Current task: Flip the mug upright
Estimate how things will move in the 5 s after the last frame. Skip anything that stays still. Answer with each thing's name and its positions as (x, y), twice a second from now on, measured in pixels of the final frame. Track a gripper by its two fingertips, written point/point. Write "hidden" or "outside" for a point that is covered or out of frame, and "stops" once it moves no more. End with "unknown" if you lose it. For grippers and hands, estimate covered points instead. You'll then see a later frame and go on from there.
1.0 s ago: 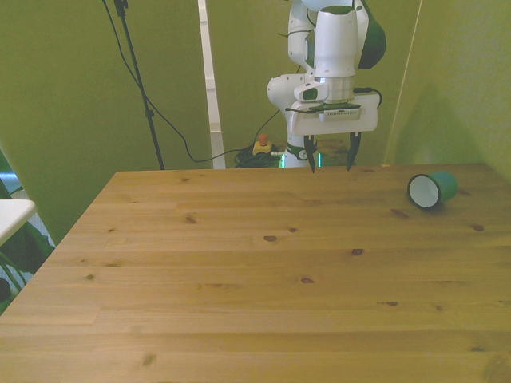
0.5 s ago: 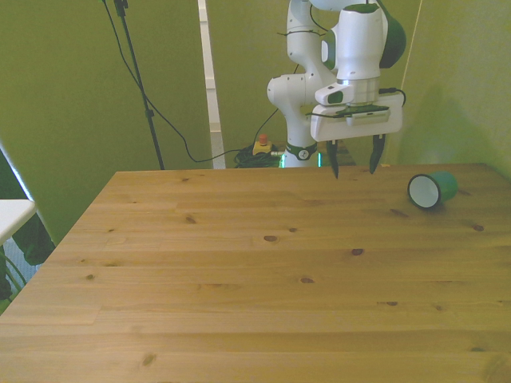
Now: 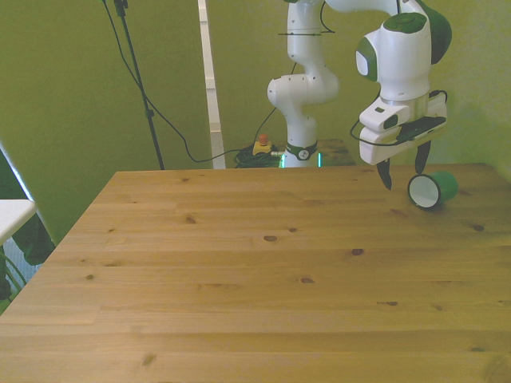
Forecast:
green enamel mug: (432, 190) (432, 190) (432, 190) (432, 190) (432, 190) (432, 190) (435, 189) (438, 188) (439, 170) (427, 164) (403, 175)
gripper: (388, 186)/(416, 172) (405, 182)/(427, 161) (420, 189)/(436, 162) (421, 186)/(431, 156) (430, 182)/(437, 151) (435, 184)/(441, 155) (436, 181)/(440, 163) (438, 174)/(439, 169) (447, 155)/(447, 155) (442, 149)/(442, 149) (414, 169)/(414, 169)

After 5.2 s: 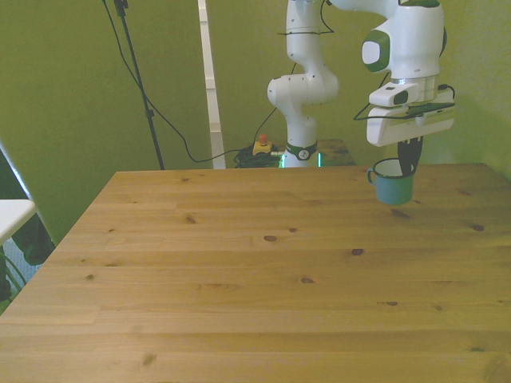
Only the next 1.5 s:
green enamel mug: (392, 181) (386, 205) (389, 208) (389, 210)
gripper: (406, 179)/(406, 179) (403, 199)/(403, 199) (404, 203)/(404, 203) (405, 202)/(409, 201)

